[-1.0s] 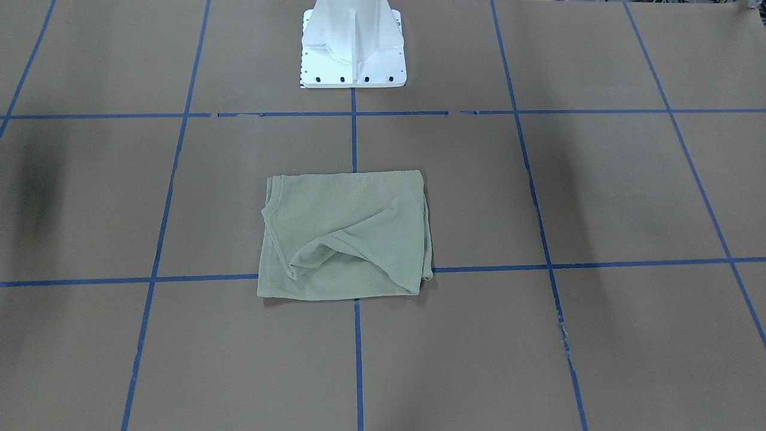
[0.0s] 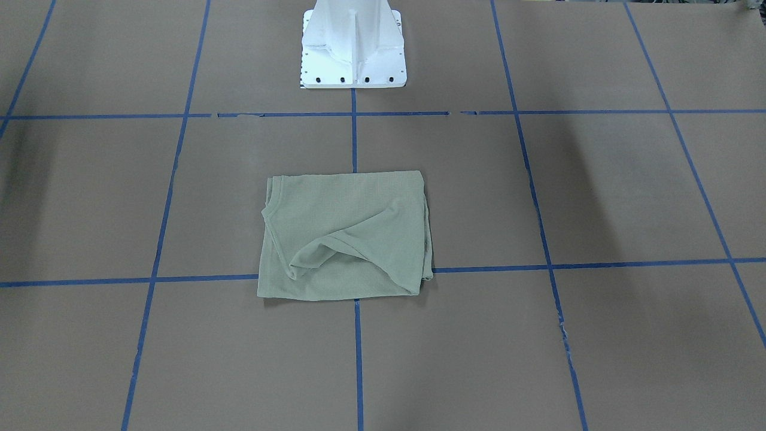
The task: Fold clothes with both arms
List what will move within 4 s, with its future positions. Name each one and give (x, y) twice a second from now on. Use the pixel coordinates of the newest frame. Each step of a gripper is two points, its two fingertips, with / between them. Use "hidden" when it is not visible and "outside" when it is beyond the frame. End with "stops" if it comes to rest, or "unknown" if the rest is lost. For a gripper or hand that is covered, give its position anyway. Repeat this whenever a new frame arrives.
robot's left gripper: outside outside outside outside outside/(763, 164) stops

